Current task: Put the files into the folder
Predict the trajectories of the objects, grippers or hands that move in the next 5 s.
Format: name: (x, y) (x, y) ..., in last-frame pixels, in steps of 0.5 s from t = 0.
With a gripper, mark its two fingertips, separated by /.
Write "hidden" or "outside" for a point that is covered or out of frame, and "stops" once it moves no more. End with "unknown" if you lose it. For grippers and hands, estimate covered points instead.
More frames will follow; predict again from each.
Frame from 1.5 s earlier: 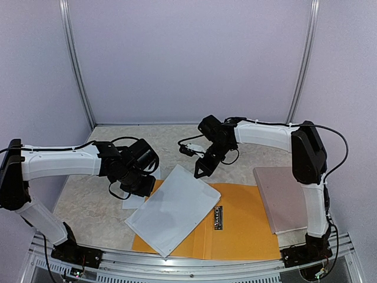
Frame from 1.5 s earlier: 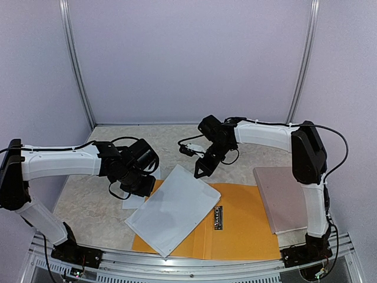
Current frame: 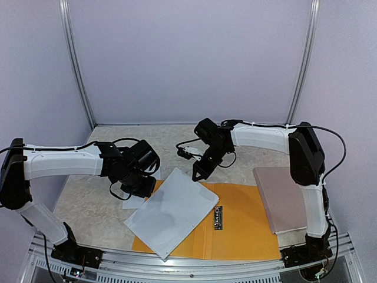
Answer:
white paper sheet: (171, 212) (171, 213) (171, 214) (171, 214) (171, 214) (171, 214) (171, 215) (172, 218) (172, 221) (171, 227) (170, 231)
robot's left gripper: (148, 193)/(148, 193) (149, 194)/(149, 194) (149, 194)/(154, 195) (152, 185)/(165, 185) (158, 184)/(170, 182) (162, 186)/(171, 184) (165, 190)/(171, 187) (167, 192)/(170, 190) (169, 191)/(169, 191) (168, 193)/(168, 193) (161, 204)/(161, 204)
robot's right gripper: (194, 180)/(194, 180) (193, 183)/(195, 181) (193, 186)/(201, 179) (192, 188)/(201, 181) (194, 192)/(202, 185) (193, 191)/(201, 185) (193, 193)/(199, 188) (192, 193)/(198, 188) (192, 193)/(199, 188) (193, 191)/(201, 185) (194, 190)/(201, 185)

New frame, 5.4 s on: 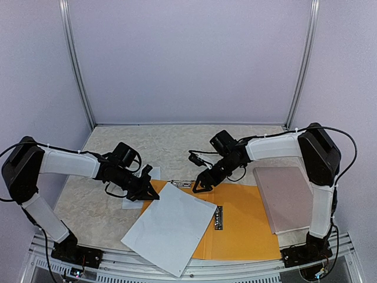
white paper sheet: (170, 228) (171, 225) (172, 223) (173, 220) stops
robot's left gripper: (158, 198)/(158, 198) (155, 193)/(155, 193) (151, 195)/(151, 195) (152, 194)/(152, 194) (152, 194)/(152, 194) (152, 195)/(152, 195) (153, 196)/(153, 196) (152, 196)/(153, 195) (142, 198)/(151, 191) (140, 189)/(154, 182) (140, 185)/(157, 177)
robot's right gripper: (194, 191)/(202, 185) (195, 185)/(203, 179) (195, 185)/(203, 179) (195, 185)/(203, 179) (195, 185)/(203, 179) (194, 185)/(203, 179) (194, 185)/(203, 179) (195, 185)/(203, 179) (195, 185)/(203, 179) (195, 183)/(204, 178) (193, 182)/(201, 177)

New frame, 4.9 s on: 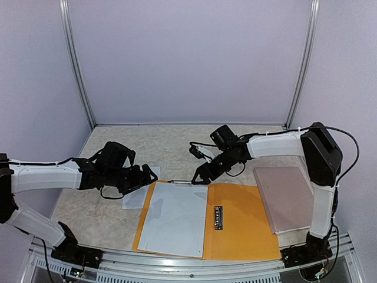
robot's left gripper: (139, 186)/(157, 178) (149, 179)/(166, 173) (159, 176)/(175, 170) (169, 176)/(183, 168) (174, 178)/(185, 170) (169, 202)/(181, 197) (166, 217)/(179, 212) stops

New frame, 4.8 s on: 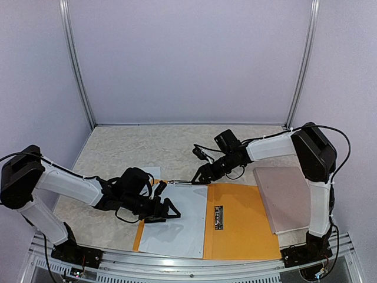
robot's left gripper: (166, 219)/(180, 215) (166, 219)/(180, 216) (166, 219)/(180, 216) (165, 219)/(179, 216) (165, 219)/(179, 216) (165, 219)/(179, 216) (163, 219)/(178, 216) (164, 217)/(180, 214) (166, 218)/(182, 215) (167, 214)/(184, 211) (154, 197)/(172, 194)
robot's right gripper: (193, 182)/(200, 180) (193, 183)/(200, 181) (190, 185)/(197, 183) (189, 184)/(196, 183) (187, 181)/(193, 180) (179, 173)/(185, 173) (178, 173)/(185, 172) (184, 177)/(191, 175) (191, 182)/(198, 180) (197, 191)/(204, 187) (189, 218)/(194, 211)

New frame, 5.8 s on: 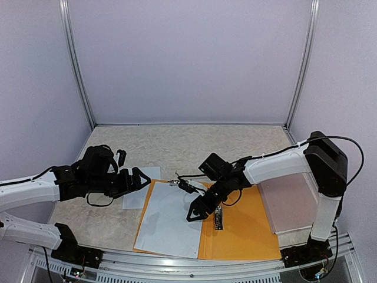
robot's left gripper: (132, 187)/(150, 180) (133, 189)/(150, 182) (134, 190)/(153, 184) (143, 171)/(159, 163) (146, 171)/(160, 162) (145, 170)/(158, 160) (145, 171)/(159, 162) (152, 174)/(165, 168) (167, 172)/(177, 171) (174, 170)/(180, 169) (175, 172)/(179, 171)
robot's right gripper: (188, 220)/(195, 213) (188, 218)/(195, 211) (185, 205)/(194, 198) (187, 174)/(196, 168) (186, 182)/(192, 173) (184, 186)/(188, 176) stops

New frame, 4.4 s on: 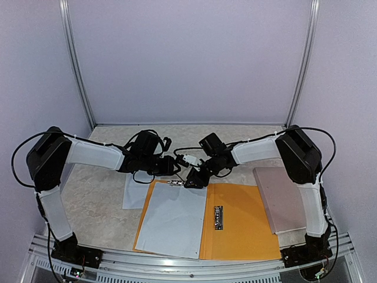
robot's left gripper: (174, 170)/(180, 169) (175, 172)/(179, 171) (175, 172)/(178, 172) (174, 172)/(178, 172) (174, 173)/(178, 172) (174, 174)/(176, 174) (174, 174)/(174, 174) (173, 176)/(173, 176) (172, 178)/(172, 178) (171, 179)/(171, 179) (170, 181)/(170, 181)

